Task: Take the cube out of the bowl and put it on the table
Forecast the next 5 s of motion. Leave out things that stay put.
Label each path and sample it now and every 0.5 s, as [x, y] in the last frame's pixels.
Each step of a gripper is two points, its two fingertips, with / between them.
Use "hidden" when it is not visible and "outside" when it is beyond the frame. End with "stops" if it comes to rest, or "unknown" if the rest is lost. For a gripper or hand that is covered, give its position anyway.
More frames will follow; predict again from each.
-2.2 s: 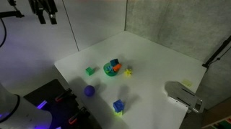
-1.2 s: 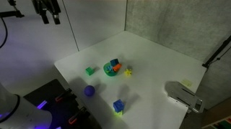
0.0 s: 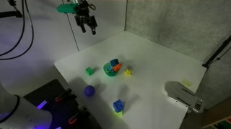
gripper: [94, 35]/[85, 33] [103, 41]/[95, 39] [104, 43]/[96, 40] [105, 46]/[97, 43] [110, 51]/[102, 48] [113, 55]/[106, 52] [115, 58]/[108, 54] [116, 61]/[110, 57] [118, 62]/[111, 58] [117, 62]/[113, 59] [117, 61]/[116, 60]

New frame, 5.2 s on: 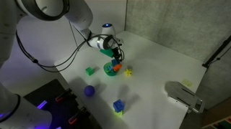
dark blue cube: [115, 62] [118, 57] [122, 58] [124, 67] [122, 76] [120, 84] [116, 96] [115, 98] stops
gripper: [118, 60]/[116, 59] [120, 55]/[119, 54] [125, 56]/[123, 56] [127, 66]/[125, 65] [125, 75]/[124, 74] [124, 79]/[122, 78] [126, 79]/[119, 75] [123, 73]/[115, 68] [121, 64]/[113, 59] [116, 52]/[108, 47] [109, 38]/[99, 33]

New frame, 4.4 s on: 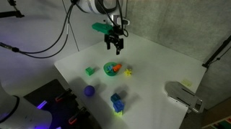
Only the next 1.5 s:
gripper: [118, 55]/[109, 50] [110, 40]/[101, 35] [102, 30]/[92, 26] [101, 30]/[91, 25]

